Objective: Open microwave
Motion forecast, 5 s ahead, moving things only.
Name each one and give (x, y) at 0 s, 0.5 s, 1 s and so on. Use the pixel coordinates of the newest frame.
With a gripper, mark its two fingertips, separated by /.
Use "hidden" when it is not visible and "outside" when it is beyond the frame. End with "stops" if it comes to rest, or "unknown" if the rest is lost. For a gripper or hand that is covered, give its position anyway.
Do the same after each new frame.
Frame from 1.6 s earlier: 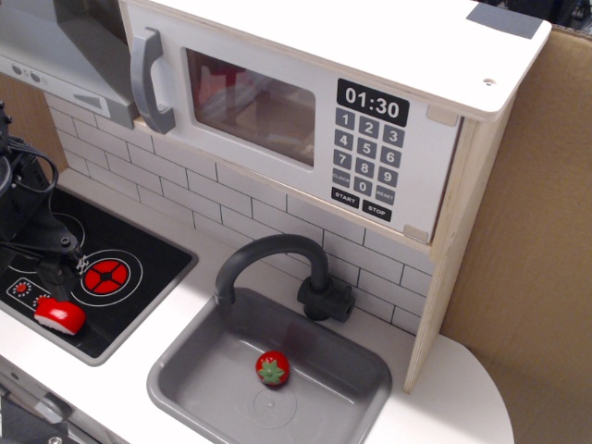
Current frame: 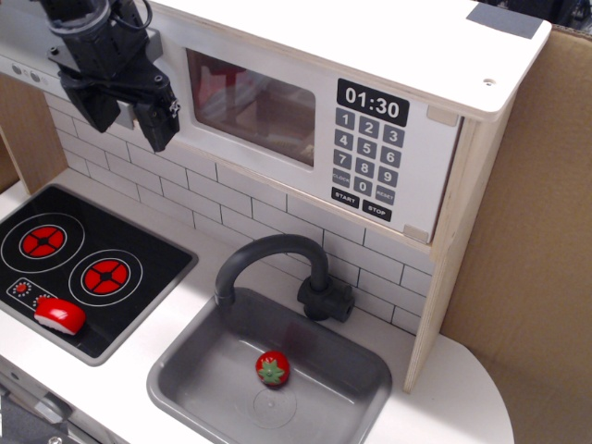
white microwave door: (283, 124) (283, 124) (283, 124) (281, 126) (278, 130) (266, 143) (257, 157) (257, 157) (257, 157) (257, 157) (251, 192)
black robot gripper: (102, 130)/(159, 150) (112, 109)/(164, 127) (118, 101)/(151, 113) (116, 109)/(135, 117) (108, 119)/(128, 126) (84, 146)/(108, 152) (56, 162)/(102, 169) (52, 66)/(119, 59) (60, 55)/(131, 48) (62, 88)/(139, 85) (115, 149)/(193, 155)

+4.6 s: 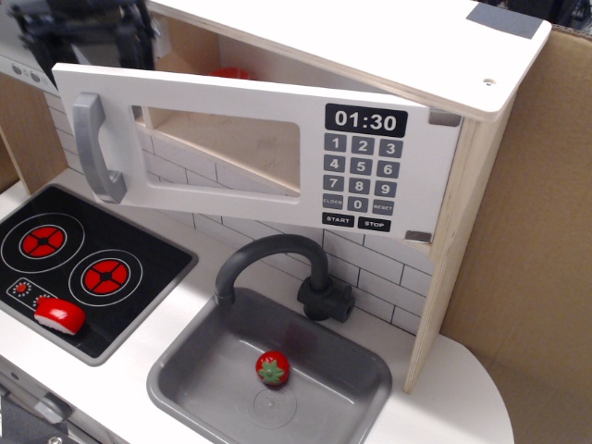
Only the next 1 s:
white microwave door: (257, 157) (249, 200) (263, 259)
black robot gripper: (63, 94)/(141, 92) (128, 162)/(206, 171) (200, 212)/(277, 231)

